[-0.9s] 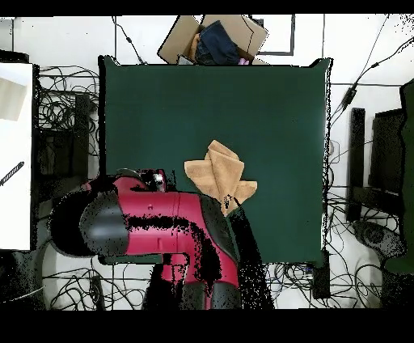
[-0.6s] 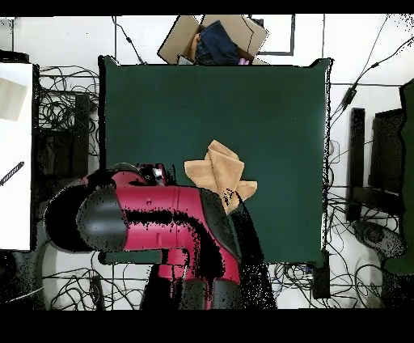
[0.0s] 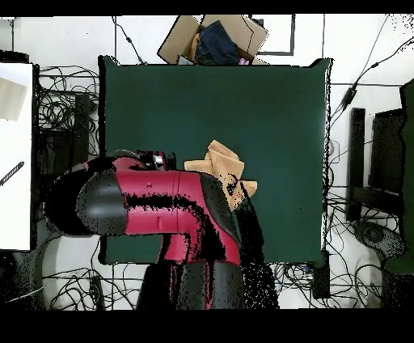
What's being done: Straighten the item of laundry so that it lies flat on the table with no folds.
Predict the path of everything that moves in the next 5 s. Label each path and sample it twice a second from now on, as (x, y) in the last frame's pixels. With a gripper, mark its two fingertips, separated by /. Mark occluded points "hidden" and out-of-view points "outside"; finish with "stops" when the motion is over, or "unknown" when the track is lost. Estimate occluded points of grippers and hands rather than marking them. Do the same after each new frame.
gripper: (140, 150)/(158, 147) (140, 140)/(158, 137) (140, 128)/(158, 125) (142, 128)/(159, 125) (143, 127)/(159, 125) (140, 120)/(156, 117) (137, 120)/(152, 117) (140, 124)/(155, 121) (157, 129)/(172, 127) (175, 132)/(190, 131) (184, 132)/(200, 131)

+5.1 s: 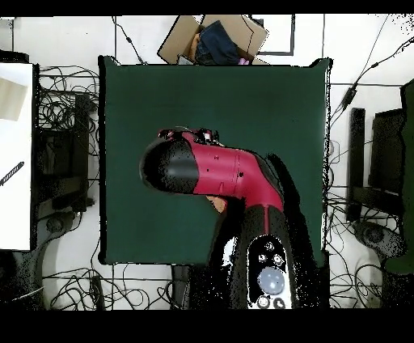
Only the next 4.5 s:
gripper: (184, 132)/(199, 131) (187, 135)/(203, 134) (185, 132)/(200, 132) (182, 128)/(197, 128) (184, 113)/(199, 113) (185, 100)/(201, 100) (183, 94)/(199, 94) (186, 91)/(201, 91) (185, 98)/(200, 97) (176, 103)/(191, 100)

